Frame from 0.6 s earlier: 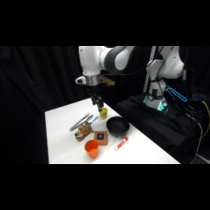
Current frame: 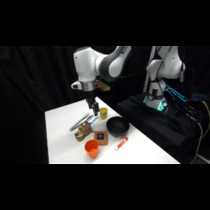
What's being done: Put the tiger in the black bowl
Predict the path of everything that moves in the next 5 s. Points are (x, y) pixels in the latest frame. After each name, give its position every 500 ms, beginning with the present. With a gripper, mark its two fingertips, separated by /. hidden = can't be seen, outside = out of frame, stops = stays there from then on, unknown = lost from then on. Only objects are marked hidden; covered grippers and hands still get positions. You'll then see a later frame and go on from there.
brown striped plush tiger: (84, 131) (83, 131) (83, 132) (83, 132) (82, 131) (91, 122) (99, 112) (109, 108) (117, 115) (118, 121) (118, 128)
black robot gripper: (90, 109)/(96, 116) (86, 117)/(90, 123) (81, 125)/(85, 131) (76, 133)/(79, 138) (76, 132)/(78, 136) (86, 123)/(88, 127) (96, 115)/(98, 118) (106, 110)/(108, 114) (115, 116)/(117, 119) (116, 119)/(120, 123) (115, 118)/(123, 124)

